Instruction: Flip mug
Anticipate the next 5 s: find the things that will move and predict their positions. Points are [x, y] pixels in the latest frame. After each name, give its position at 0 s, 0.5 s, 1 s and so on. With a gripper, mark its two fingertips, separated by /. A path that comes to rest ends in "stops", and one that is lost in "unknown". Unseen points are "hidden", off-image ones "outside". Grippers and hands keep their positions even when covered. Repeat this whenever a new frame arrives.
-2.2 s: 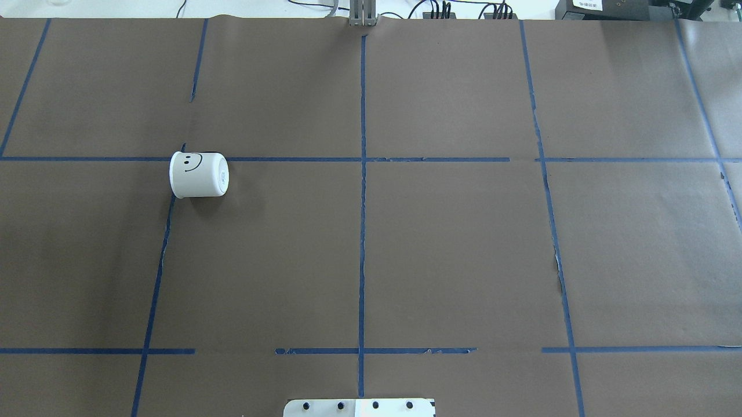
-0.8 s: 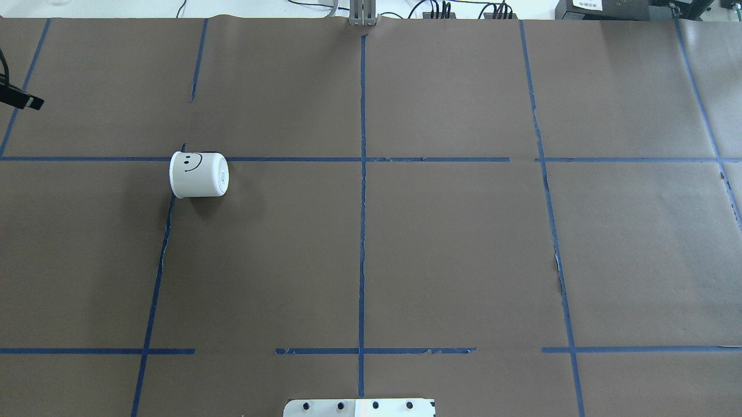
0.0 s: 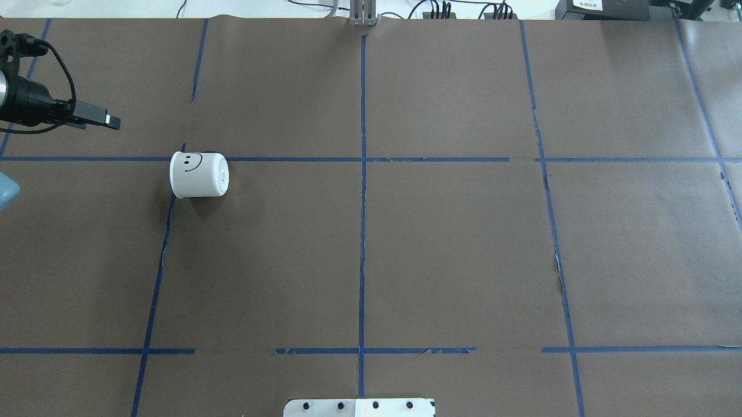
white smiley mug: [199, 175] [199, 175] [199, 175] [199, 175] [199, 175] [205, 174] [222, 170] [240, 166] [273, 160] [320, 161] [352, 190]
black robot gripper: [119, 122]/[107, 125] [126, 130]/[99, 140] [145, 133]/[123, 150] [172, 133]/[153, 158] [194, 139]/[175, 167] [207, 144]/[190, 167] [228, 144]/[212, 162] [250, 144]/[235, 157] [289, 137]/[273, 149] [342, 139]/[327, 150] [367, 172]/[357, 180]

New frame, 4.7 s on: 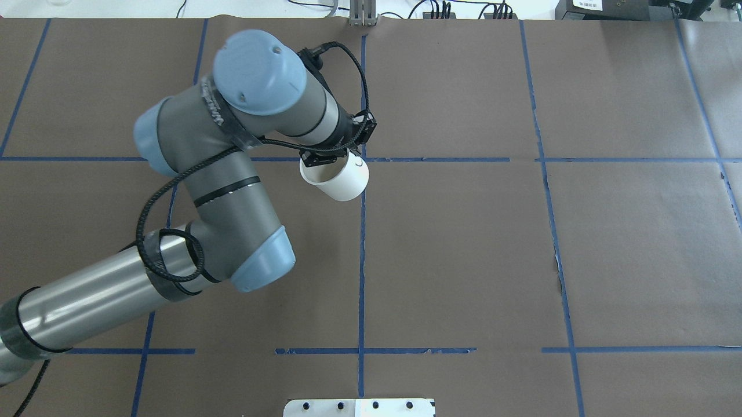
white smiley mug: [336, 174] [357, 198] [356, 215] [357, 218] stops
black robot gripper: [356, 155]/[343, 163] [370, 180]/[361, 188] [369, 194]/[362, 203] [370, 197]/[362, 207] [371, 195]/[362, 207] [370, 168]/[359, 181] [345, 135]/[332, 150] [230, 89]/[222, 105] [153, 79]/[147, 93] outside outside

